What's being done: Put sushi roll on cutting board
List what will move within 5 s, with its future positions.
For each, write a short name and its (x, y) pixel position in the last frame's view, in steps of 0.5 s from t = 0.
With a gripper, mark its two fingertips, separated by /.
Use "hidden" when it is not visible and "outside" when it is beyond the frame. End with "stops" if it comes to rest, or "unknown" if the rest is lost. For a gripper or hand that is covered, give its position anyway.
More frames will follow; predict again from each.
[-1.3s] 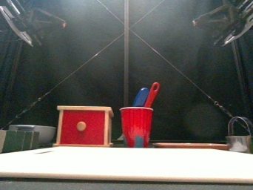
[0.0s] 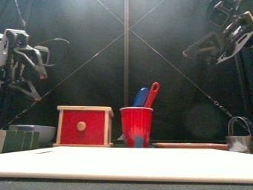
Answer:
green toy sushi roll: (17, 141) (17, 141) (17, 141) (17, 141) (20, 137) (25, 129) (38, 122) (88, 116) (120, 118) (139, 125) (150, 136)
robot's left gripper: (41, 99)/(47, 76) (28, 109)/(37, 88) (12, 126)/(28, 108) (14, 133)/(30, 117) (19, 142)/(37, 129) (22, 140)/(38, 129) (42, 119)/(55, 103) (85, 114)/(101, 93) (125, 119)/(143, 96) (134, 126)/(150, 102) (130, 135)/(150, 107)
robot's right gripper: (189, 48)/(189, 48) (189, 49)/(189, 49) (189, 50)/(189, 50) (188, 54)/(188, 54) (189, 54)/(189, 54) (190, 55)/(190, 55) (190, 54)/(190, 54) (193, 54)/(193, 54) (196, 57)/(196, 57) stops

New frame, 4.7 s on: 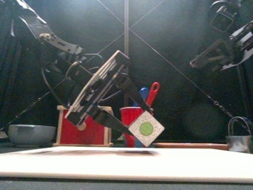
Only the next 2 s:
green toy sushi roll: (146, 129) (153, 141) stops
robot's left gripper: (131, 132)/(150, 106) (130, 135)/(151, 107) (123, 115)/(141, 87) (94, 95)/(109, 65) (76, 103)/(92, 76)
robot's right gripper: (197, 57)/(197, 58) (197, 58)/(197, 58) (204, 56)/(204, 56) (211, 52)/(210, 52) (210, 54)/(210, 54)

